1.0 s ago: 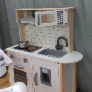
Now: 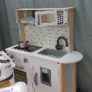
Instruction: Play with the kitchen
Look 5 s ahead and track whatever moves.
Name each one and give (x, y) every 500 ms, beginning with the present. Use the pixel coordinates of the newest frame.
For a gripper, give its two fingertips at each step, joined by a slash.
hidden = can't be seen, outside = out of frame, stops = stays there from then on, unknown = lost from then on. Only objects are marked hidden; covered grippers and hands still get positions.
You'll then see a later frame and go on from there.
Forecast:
gripper: (8, 55)/(13, 60) (9, 55)/(14, 61) (10, 55)/(14, 61) (11, 55)/(13, 58) (12, 56)/(12, 56) stops

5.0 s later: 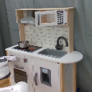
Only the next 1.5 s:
gripper: (12, 56)/(12, 56) (10, 56)/(13, 56) (9, 56)/(15, 57) (8, 59)/(14, 60)

